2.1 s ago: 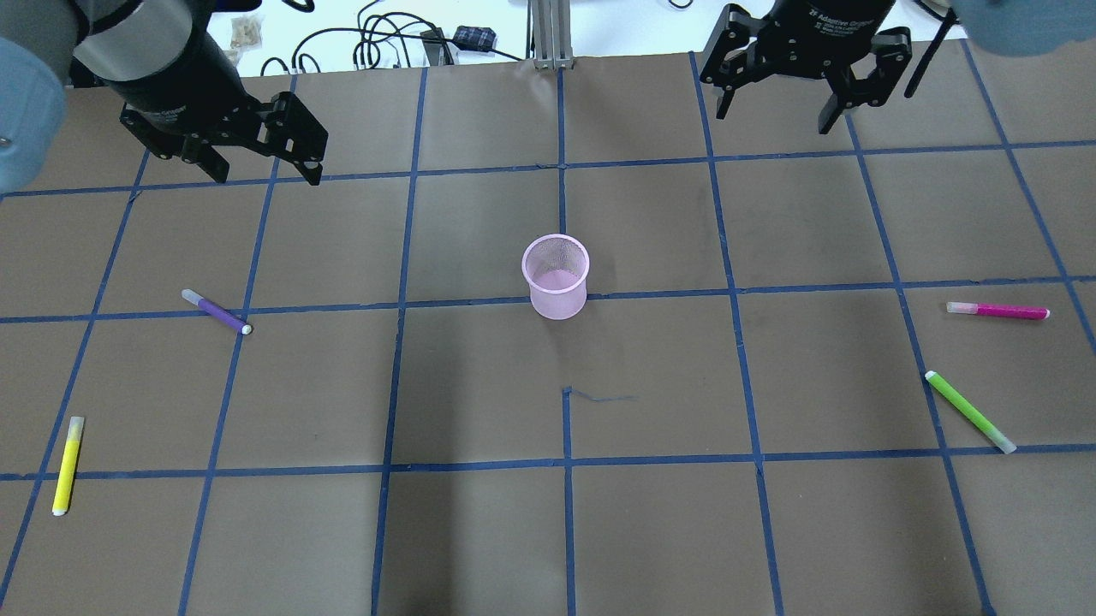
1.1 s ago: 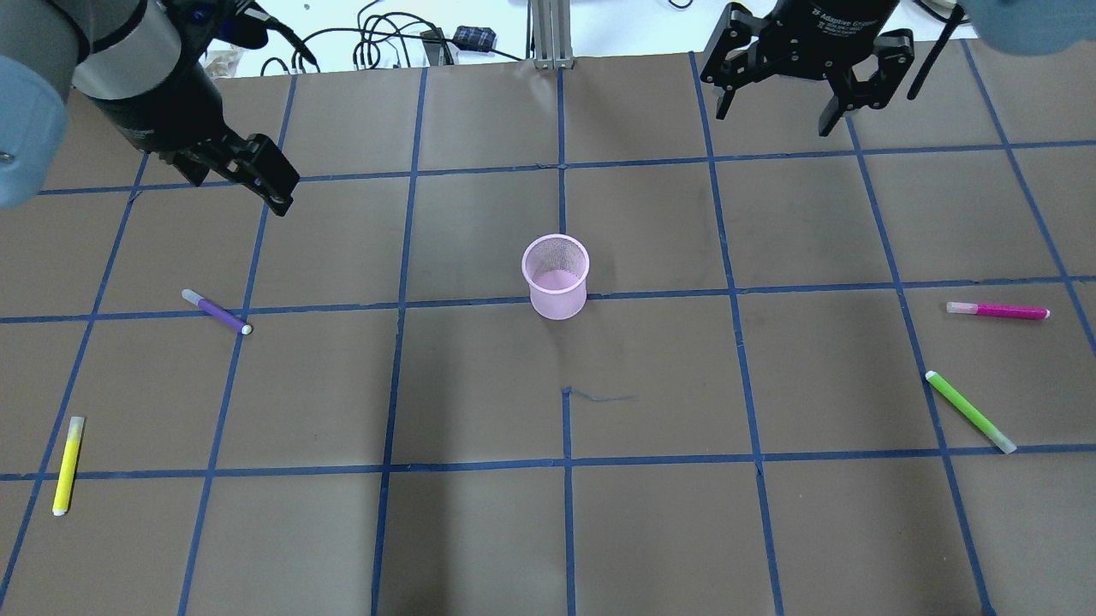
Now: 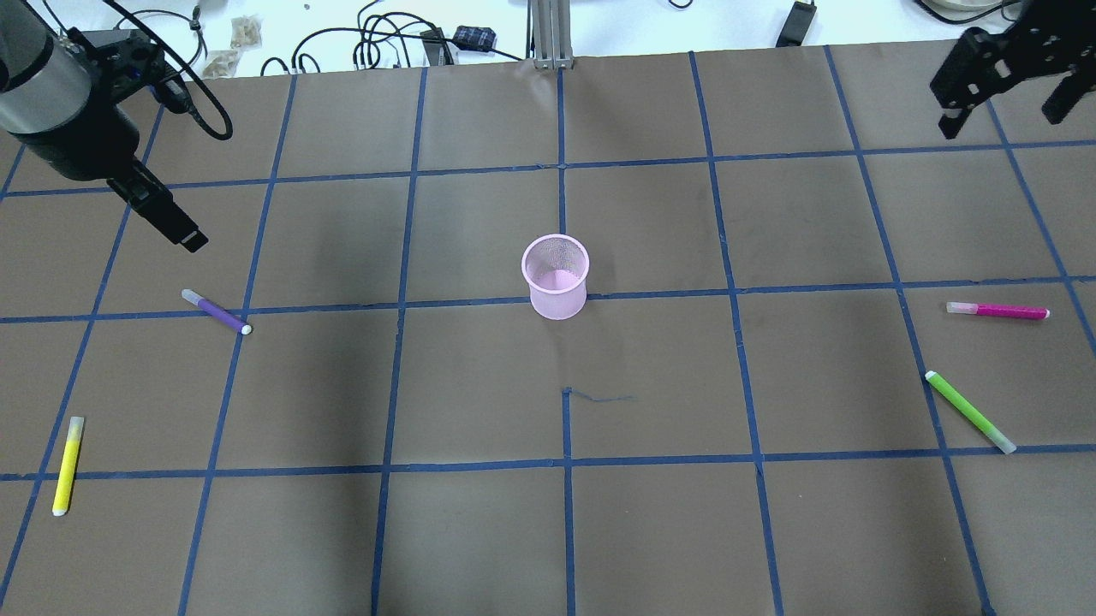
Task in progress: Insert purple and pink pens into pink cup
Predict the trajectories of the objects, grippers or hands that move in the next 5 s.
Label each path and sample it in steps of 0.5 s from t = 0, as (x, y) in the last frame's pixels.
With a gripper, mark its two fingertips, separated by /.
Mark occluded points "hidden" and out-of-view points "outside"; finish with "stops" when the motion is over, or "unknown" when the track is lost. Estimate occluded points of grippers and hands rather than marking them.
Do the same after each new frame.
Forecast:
pink pen: (998, 310) (998, 310) (998, 310) (998, 310) (998, 310) (998, 310) (998, 310) (998, 310) (1001, 310) (1014, 296) (1010, 260)
robot's left gripper: (159, 201)/(200, 245) (198, 231)/(231, 273) (187, 267)/(212, 311) (194, 261)/(204, 309) (212, 269)/(215, 317) (225, 277)/(222, 327) (234, 284)/(228, 338) (242, 291)/(233, 344) (238, 298)/(231, 351) (236, 301)/(231, 347) (240, 307)/(237, 337)
robot's right gripper: (952, 132)/(1049, 118) (1060, 168)/outside outside outside/(1088, 184) (1093, 288)/(1063, 233) (1061, 329)/(1034, 273) (1035, 333)/(1015, 281) (1026, 328)/(1012, 289) (1021, 317)/(1015, 302) (1037, 306)/(1032, 290) (1042, 274)/(1036, 257)

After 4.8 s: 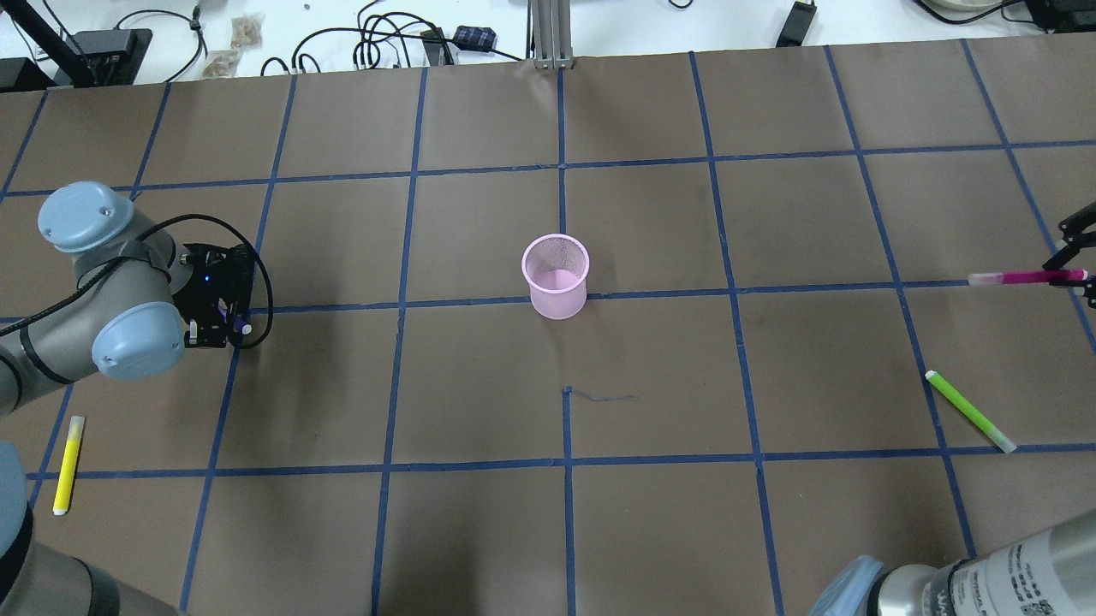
purple pen: (216, 311) (216, 310) (212, 307) (202, 300) (207, 278) (218, 262) (221, 259) (234, 246) (268, 217) (365, 184) (435, 183)
pink pen: (1027, 277) (976, 228) (870, 199) (728, 185) (613, 206) (563, 255) hidden (560, 274) stops
robot's left gripper: (239, 304)/(235, 340) (240, 313)/(238, 331) (236, 310)/(234, 320) (231, 292)/(231, 302) (237, 268)/(237, 278) (243, 251)/(243, 261) (246, 247)/(246, 257) (260, 232)/(261, 242) (283, 201)/(285, 211) (363, 155)/(366, 164) (465, 150)/(468, 161)
robot's right gripper: (1050, 286)/(1045, 269) (1007, 241)/(1003, 224) (901, 210)/(899, 192) (764, 194)/(765, 175) (642, 214)/(646, 195) (595, 244)/(599, 227) (597, 270)/(600, 252) (589, 280)/(595, 248) (607, 247)/(628, 180) (692, 184)/(735, 121) (728, 172)/(807, 136)

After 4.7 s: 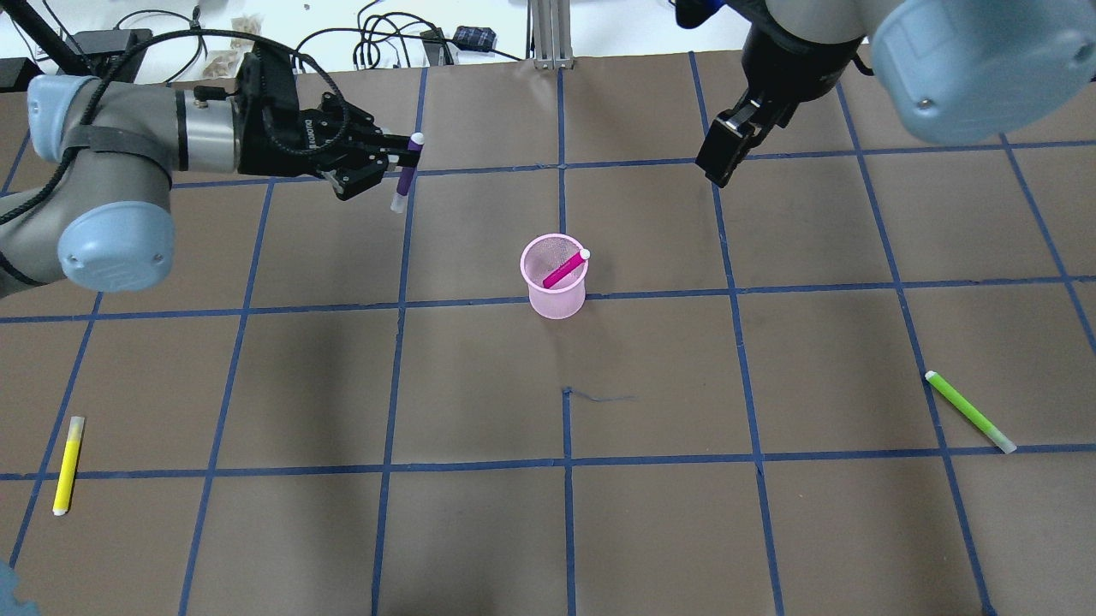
purple pen: (408, 173) (452, 190) (497, 207) (541, 224) (551, 244) (567, 272) stops
robot's left gripper: (413, 148)/(416, 158) (481, 163)/(484, 173) (524, 184)/(526, 195) (552, 201)/(554, 212) (559, 215)/(561, 225) (554, 204)/(561, 243) (511, 142)/(532, 186) (426, 140)/(460, 179) (346, 166)/(399, 192) (306, 186)/(378, 208) (262, 177)/(343, 190)
robot's right gripper: (714, 179)/(770, 124) (731, 171)/(817, 143) (738, 174)/(833, 162) (733, 169)/(826, 160) (732, 151)/(826, 141) (723, 171)/(814, 161) (729, 161)/(821, 153) (740, 136)/(834, 128) stops

